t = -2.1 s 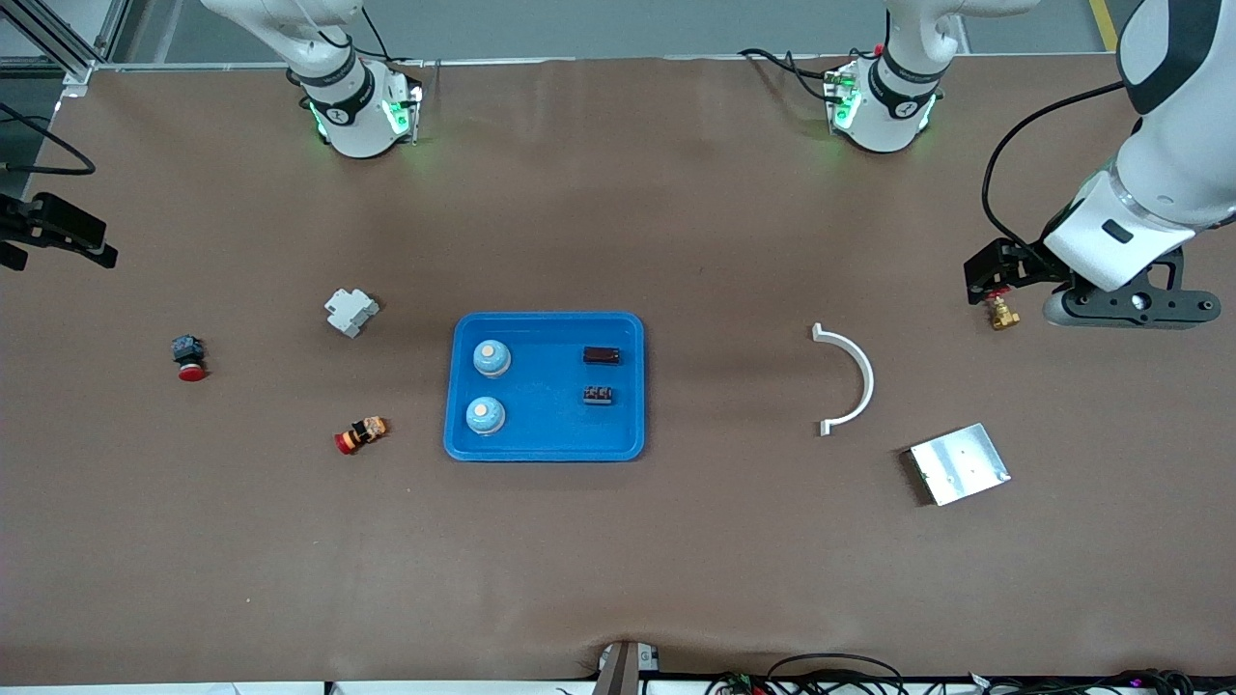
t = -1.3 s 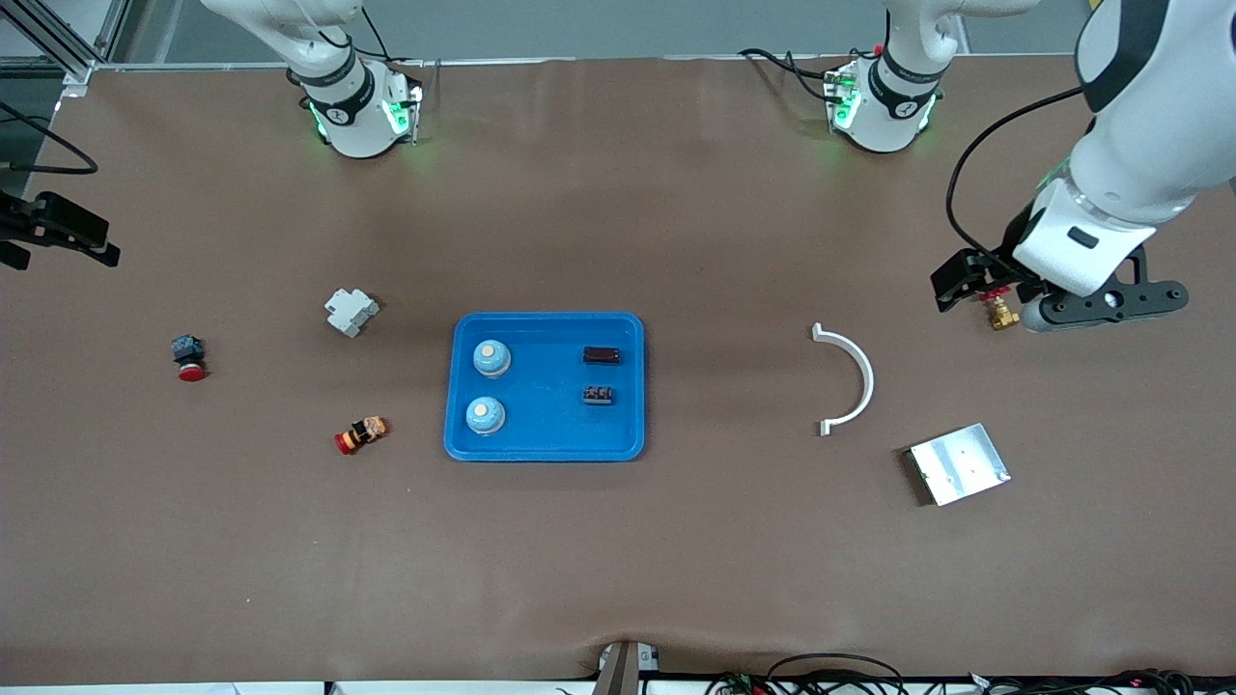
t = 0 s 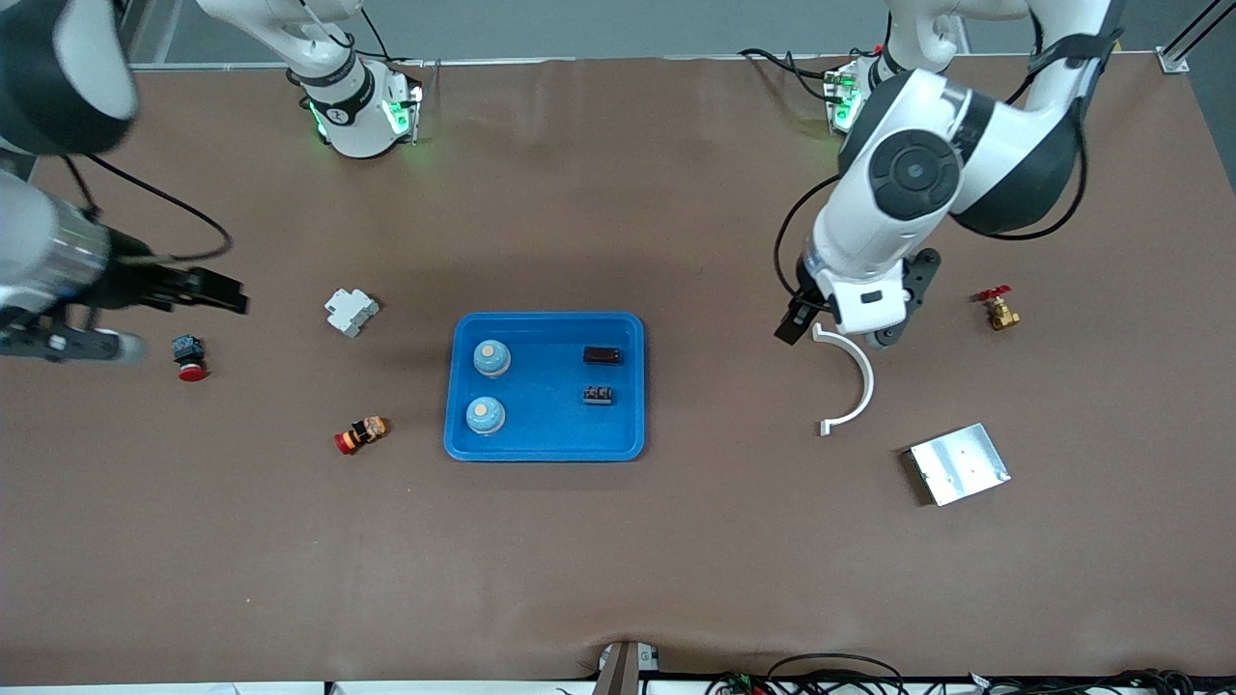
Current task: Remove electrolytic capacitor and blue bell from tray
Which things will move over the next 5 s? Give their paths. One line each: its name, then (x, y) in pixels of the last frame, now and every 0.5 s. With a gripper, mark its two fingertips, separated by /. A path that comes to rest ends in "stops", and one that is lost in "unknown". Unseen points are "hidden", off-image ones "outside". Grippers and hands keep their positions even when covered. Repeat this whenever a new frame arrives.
robot's left gripper: (785, 329)/(816, 276) (732, 348)/(742, 290) (678, 358)/(682, 302) (661, 370)/(666, 313) (635, 389)/(641, 337) (627, 405)/(630, 354) (614, 407)/(616, 358) (602, 430)/(602, 381) stops
robot's right gripper: (180, 305)/(248, 307) (300, 349)/(362, 354) (430, 342)/(482, 360) (468, 338)/(510, 365) (474, 342)/(514, 370) (474, 344)/(512, 372) (474, 345)/(512, 373) (474, 344)/(512, 372) (474, 344)/(512, 371) (476, 345)/(511, 370) (482, 350)/(507, 368)

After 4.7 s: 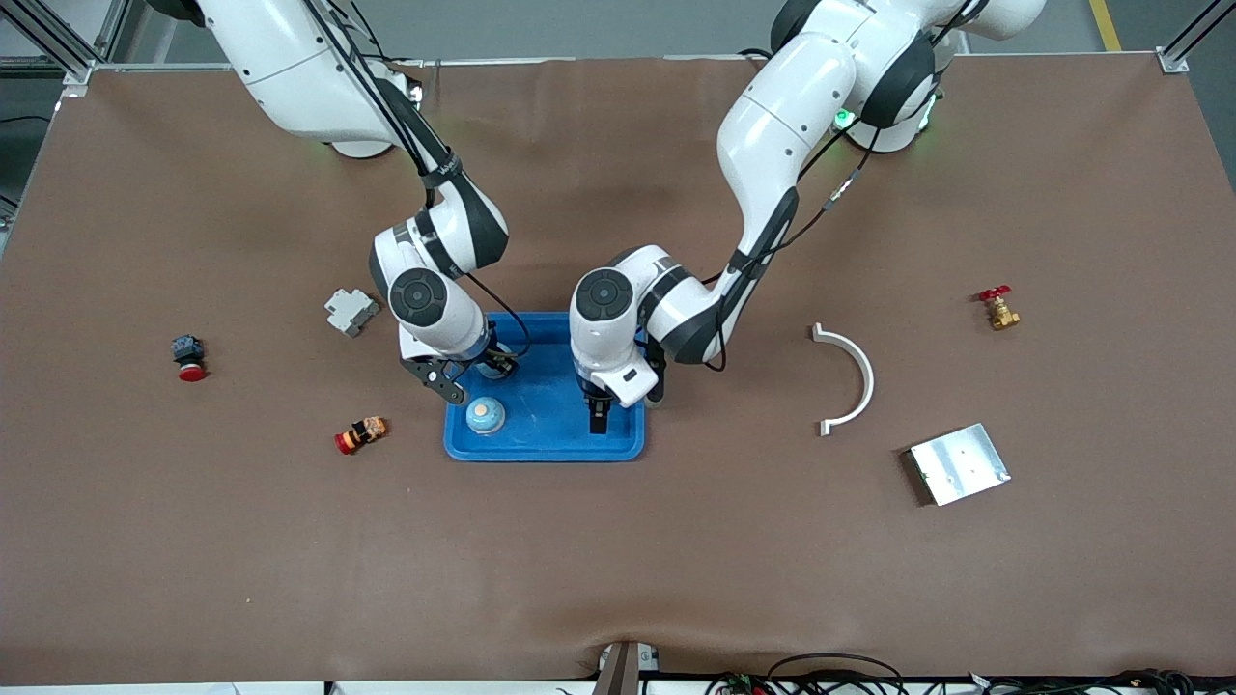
blue bell: (491, 357) (487, 361) (458, 361) (407, 361) (337, 361) (268, 361) (257, 361) hidden (257, 361) stops
robot's left gripper: (598, 425)/(600, 379) (600, 422)/(600, 388) (601, 413)/(601, 396) (605, 400)/(611, 382) (634, 385)/(648, 370) (699, 376)/(718, 368) (745, 359)/(766, 355) (761, 365)/(781, 363) (798, 374)/(818, 373) (807, 383)/(826, 384) (804, 386)/(822, 387)
robot's right gripper: (481, 349)/(507, 367) (483, 352)/(509, 371) (467, 354)/(496, 370) (354, 362)/(387, 369) (233, 369)/(266, 365) (236, 363)/(267, 357) (223, 366)/(269, 356) (274, 390)/(325, 389) (406, 399)/(454, 414) (462, 404)/(508, 422) (467, 402)/(513, 419)

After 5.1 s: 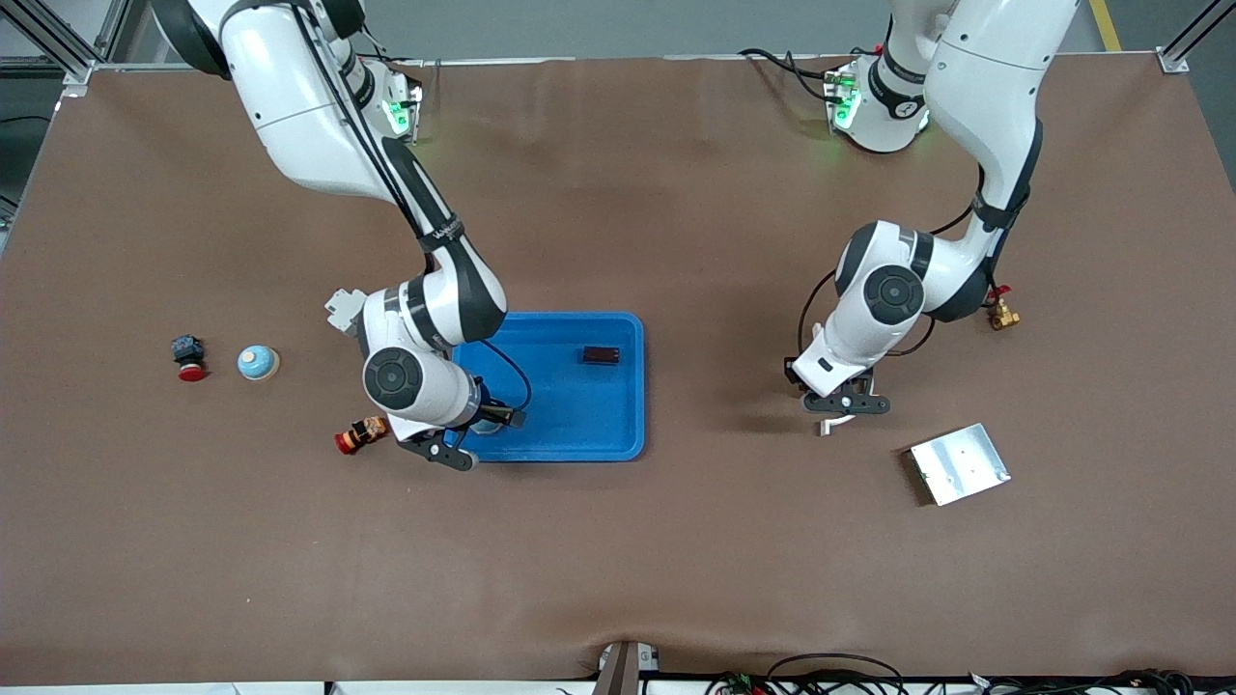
blue bell: (485, 415) (485, 415) (484, 422) (447, 426) (385, 428) (353, 434) (321, 441) (307, 444) stops
robot's left gripper: (803, 386)/(821, 387) (800, 386)/(818, 388) (795, 386)/(823, 389) (790, 392)/(843, 390) (768, 393)/(817, 373) (709, 370)/(739, 330) (679, 381)/(695, 334) (664, 390)/(667, 339) (652, 389)/(650, 339) (634, 393)/(633, 344) (622, 388)/(622, 340)
robot's right gripper: (468, 401)/(514, 418) (474, 402)/(519, 418) (482, 411)/(512, 421) (455, 410)/(486, 422) (316, 418)/(349, 423) (280, 427)/(312, 427) (273, 425)/(319, 424) (239, 429)/(292, 429) (158, 387)/(220, 386) (68, 297)/(137, 295) (42, 284)/(122, 283)

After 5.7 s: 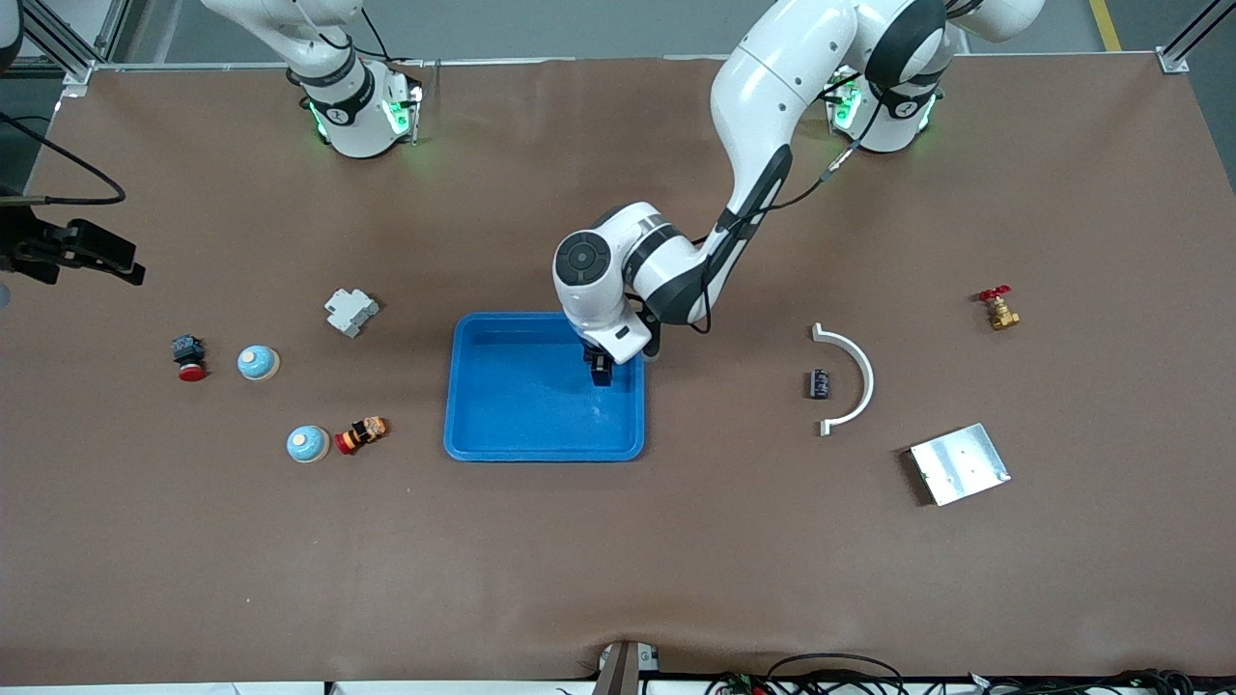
robot's left gripper: (606, 375)/(608, 329) (603, 374)/(605, 328) (600, 374)/(602, 328) (600, 364)/(601, 343) (591, 363)/(596, 347) (603, 344)/(615, 332) (669, 351)/(686, 345) (755, 355)/(774, 354) (829, 365)/(849, 367) (867, 371)/(887, 373) (903, 374)/(922, 376)

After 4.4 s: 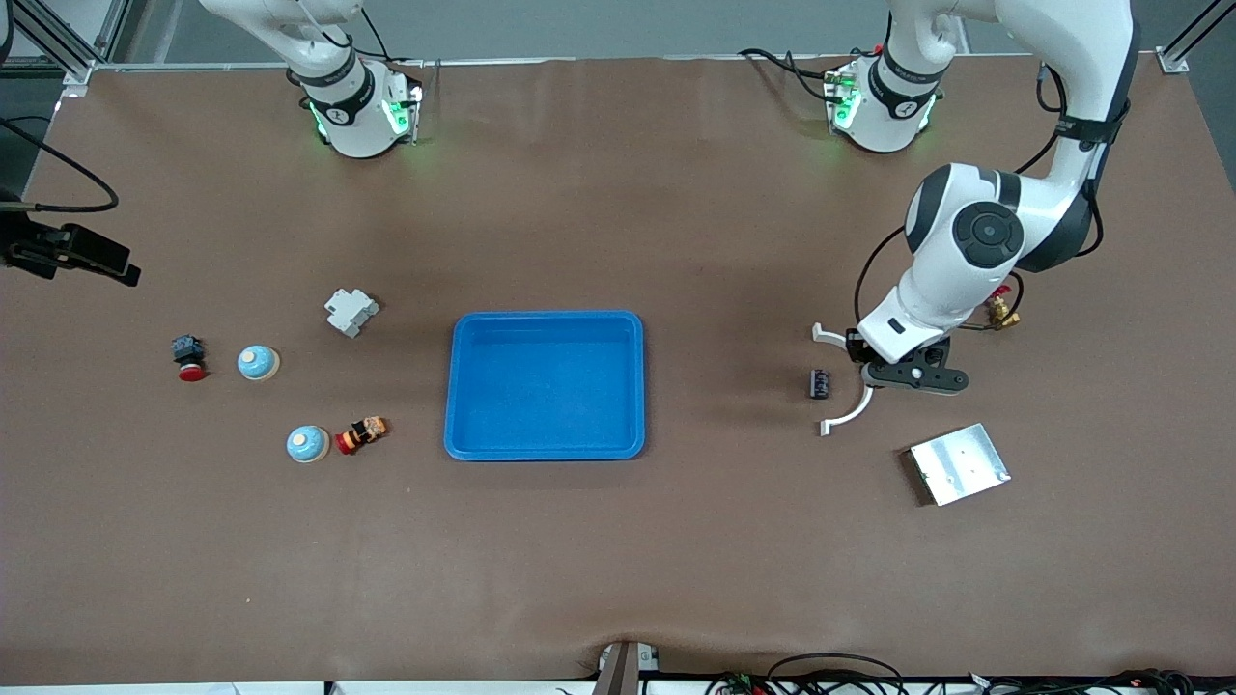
robot's left gripper: (863, 369)/(883, 371) (900, 373)/(919, 376) (895, 376)/(913, 379) (887, 376)/(904, 378) (886, 377)/(919, 381) (884, 382)/(935, 388) (901, 398)/(955, 401) (916, 401)/(975, 400) (960, 391)/(1029, 390) (997, 368)/(1071, 368) (1019, 304)/(1098, 304)

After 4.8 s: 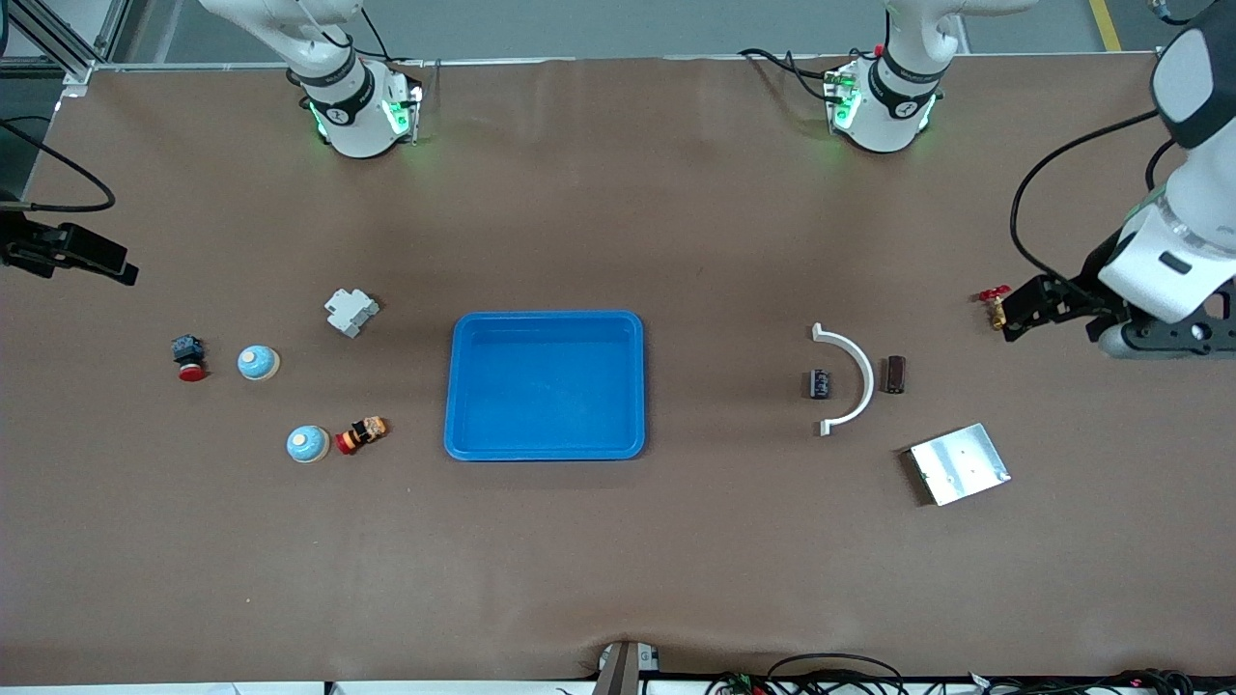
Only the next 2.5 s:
robot's left gripper: (1009, 336)/(1087, 335) (1027, 273)/(1109, 272) (1026, 263)/(1108, 263) stops

